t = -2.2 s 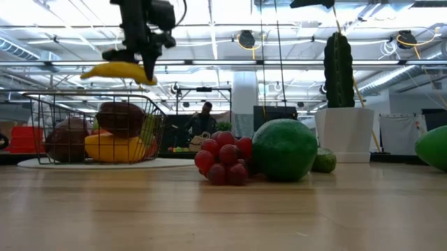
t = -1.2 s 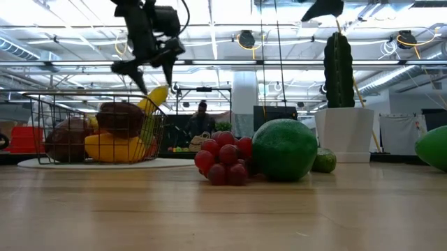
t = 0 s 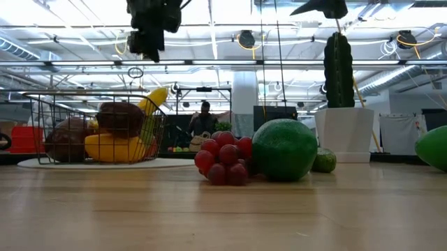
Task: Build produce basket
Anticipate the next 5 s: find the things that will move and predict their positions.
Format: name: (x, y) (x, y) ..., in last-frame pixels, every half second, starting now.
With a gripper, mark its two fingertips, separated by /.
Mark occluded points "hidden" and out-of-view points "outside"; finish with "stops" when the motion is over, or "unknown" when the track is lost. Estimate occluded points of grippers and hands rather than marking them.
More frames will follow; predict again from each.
yellow banana: (142, 108) (122, 118) (114, 122) stops
green cucumber: (319, 160) (319, 160) (319, 160) (319, 160) (319, 160) (333, 160) (344, 145) (331, 79) (301, 11) (274, 0) hidden
robot's left gripper: (157, 61)/(162, 51) (149, 99)/(151, 98) (159, 60)/(162, 58) (155, 43)/(159, 39) (158, 32)/(162, 28) (158, 27)/(162, 23) (158, 22)/(162, 17) (173, 16)/(178, 7) (219, 6)/outside outside outside
robot's right gripper: outside/(291, 16) outside/(265, 1) (263, 6)/(283, 33) (308, 93)/(339, 108) (317, 141)/(348, 156) (316, 153)/(342, 164) (325, 146)/(337, 153) (320, 79)/(329, 93) (293, 3)/(296, 22) outside outside

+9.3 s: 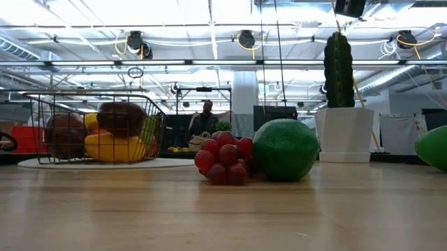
green cucumber: hidden hidden hidden hidden (161, 22) (138, 52) (126, 74) (119, 91) (112, 109) stops
robot's left gripper: outside outside outside outside (172, 27)/(178, 12) (146, 59)/(153, 52) (142, 73)/(148, 67) (133, 89)/(139, 84) (126, 96)/(136, 91) (136, 83)/(149, 74) (155, 51)/(166, 40)
robot's right gripper: outside outside outside outside outside/(308, 5) outside/(308, 19) outside/(313, 26) outside/(313, 26) outside/(313, 26) (301, 2)/(312, 30) outside/(315, 29)

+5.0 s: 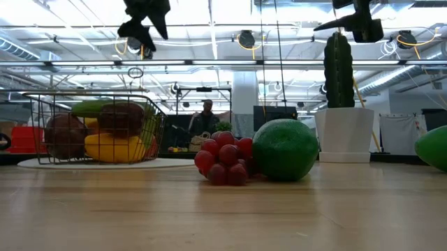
smooth green mango: (443, 149) (443, 149) (443, 149) (443, 148) (444, 146) (446, 143) (443, 109) (433, 27) hidden hidden hidden
robot's left gripper: (155, 51)/(166, 40) (165, 23)/(175, 9) outside outside outside outside outside outside outside outside outside
robot's right gripper: outside/(315, 29) (338, 6)/(348, 39) (427, 55)/(433, 77) outside/(428, 90) outside/(429, 123) outside outside outside outside outside outside

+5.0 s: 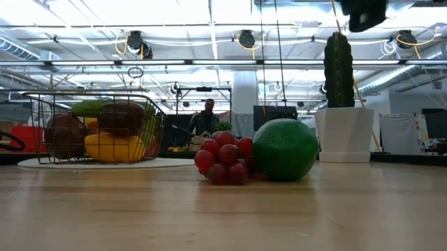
robot's left gripper: outside outside outside (277, 12)/outside (283, 17)/outside (288, 12)/outside outside outside outside outside outside
robot's right gripper: outside outside/(301, 19) outside/(303, 21) outside/(300, 27) outside/(298, 24) outside/(298, 24) outside/(306, 5) outside outside stops

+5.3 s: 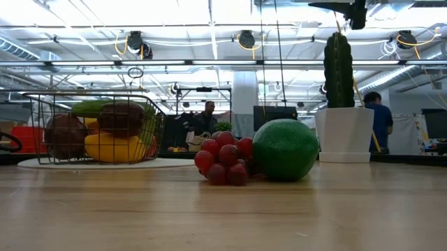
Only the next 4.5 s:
smooth green mango: hidden (142, 1) (132, 73) (128, 106) (129, 116) stops
large bumpy green avocado: (285, 150) (285, 150) (285, 150) (285, 150) (285, 150) (285, 150) (285, 150) (287, 150) (297, 149) (302, 149)
robot's left gripper: outside outside (125, 84)/(132, 90) (126, 92)/(146, 93) (138, 60)/(158, 54) (124, 14)/outside outside outside outside outside
robot's right gripper: outside/(309, 3) outside/(312, 16) outside/(315, 24) outside/(316, 29) outside/(314, 29) outside/(284, 5) outside/(273, 41) (267, 80)/(318, 121) (265, 131)/(324, 168) (275, 135)/(322, 166)

